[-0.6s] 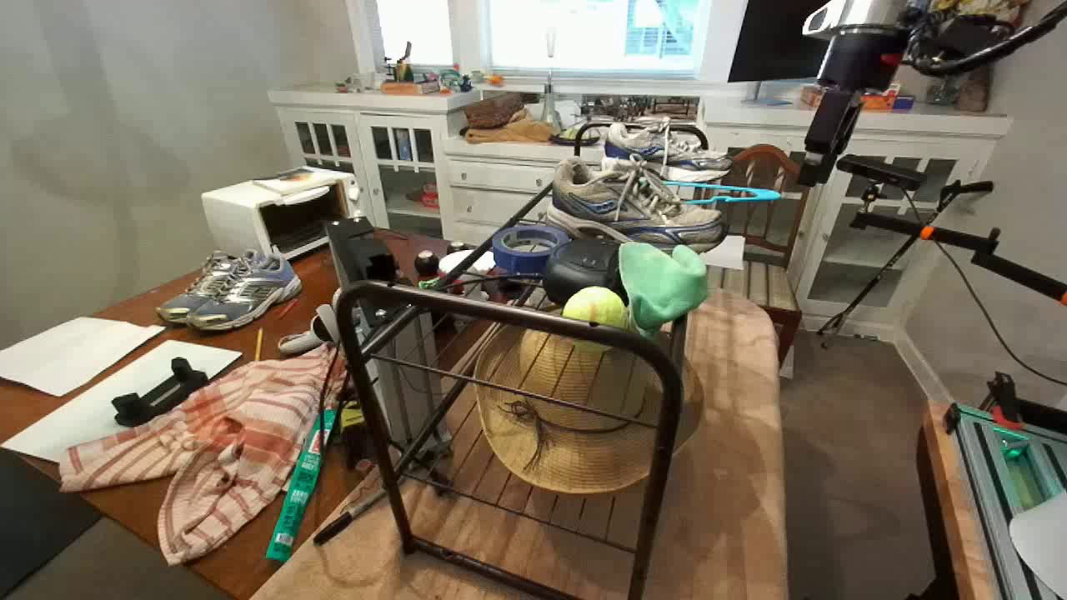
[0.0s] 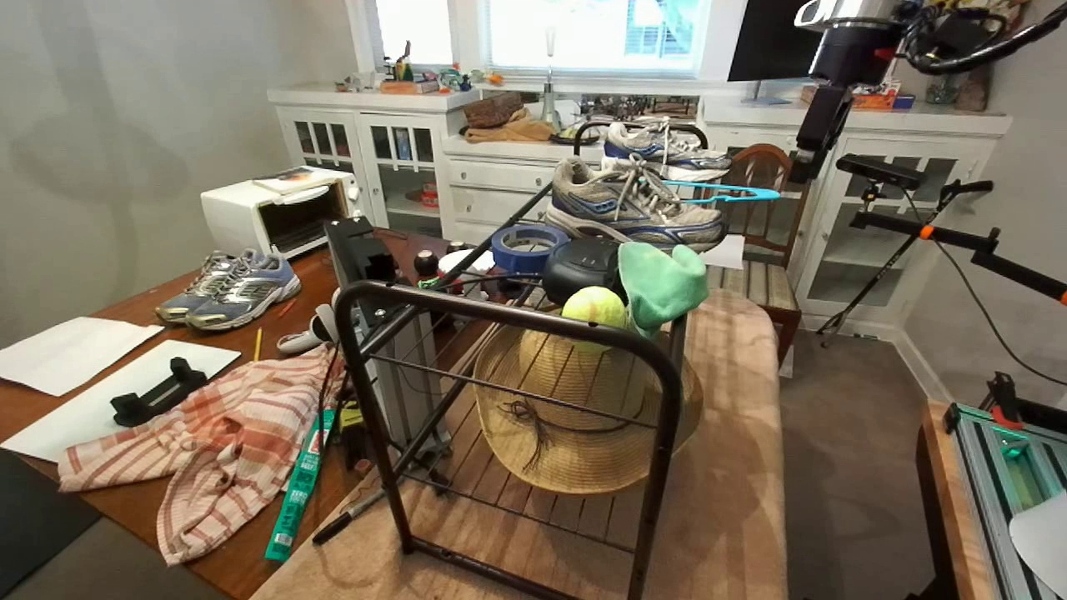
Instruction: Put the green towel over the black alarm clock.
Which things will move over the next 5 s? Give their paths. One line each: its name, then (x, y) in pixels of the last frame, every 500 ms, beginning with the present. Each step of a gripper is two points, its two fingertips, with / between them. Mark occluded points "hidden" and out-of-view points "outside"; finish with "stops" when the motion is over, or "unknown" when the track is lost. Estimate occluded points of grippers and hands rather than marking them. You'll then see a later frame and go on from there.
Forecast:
green towel: (660, 282) (660, 282) (660, 282) (660, 282) (660, 282) (660, 283) (658, 284) (656, 285) (651, 249) (624, 215) (603, 216)
gripper: (806, 179)/(796, 185) (722, 163)/(704, 179) (660, 187)/(635, 207) (661, 194)/(640, 214) (664, 207)/(647, 226) (649, 233)/(640, 250) (636, 249)/(632, 262) (633, 250)/(633, 251) (655, 201)/(655, 202) (621, 135)/(621, 136) (580, 157)/(581, 159)

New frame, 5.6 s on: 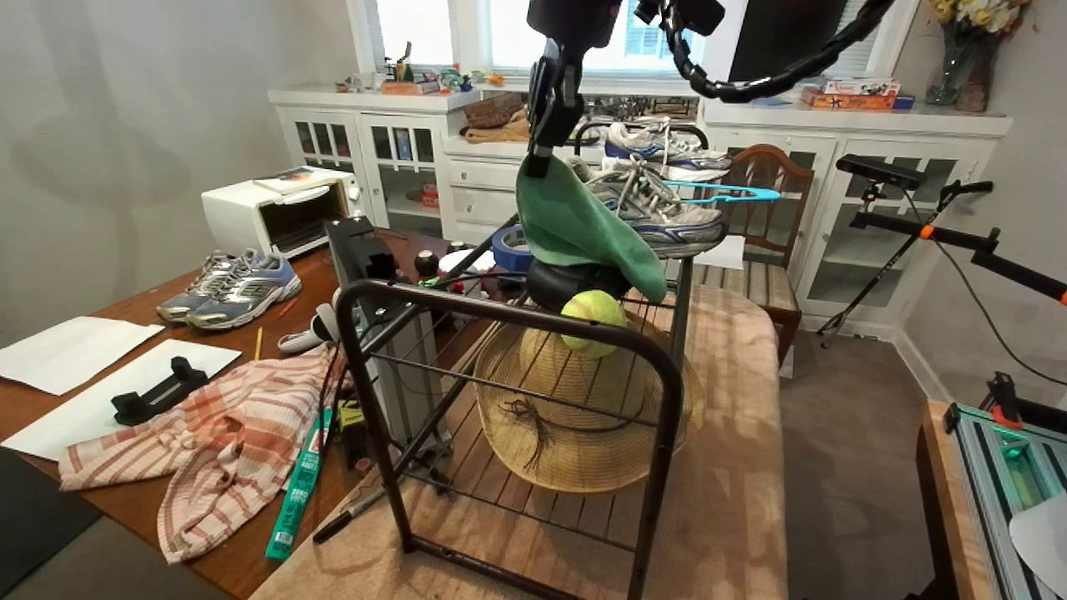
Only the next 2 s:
green towel: (580, 228) (580, 240) (579, 246) (575, 244) (580, 254)
gripper: (534, 173)/(534, 175) (517, 182)/(518, 184) (533, 216)/(535, 221) (575, 155)/(584, 182) (700, 96)/(726, 118)

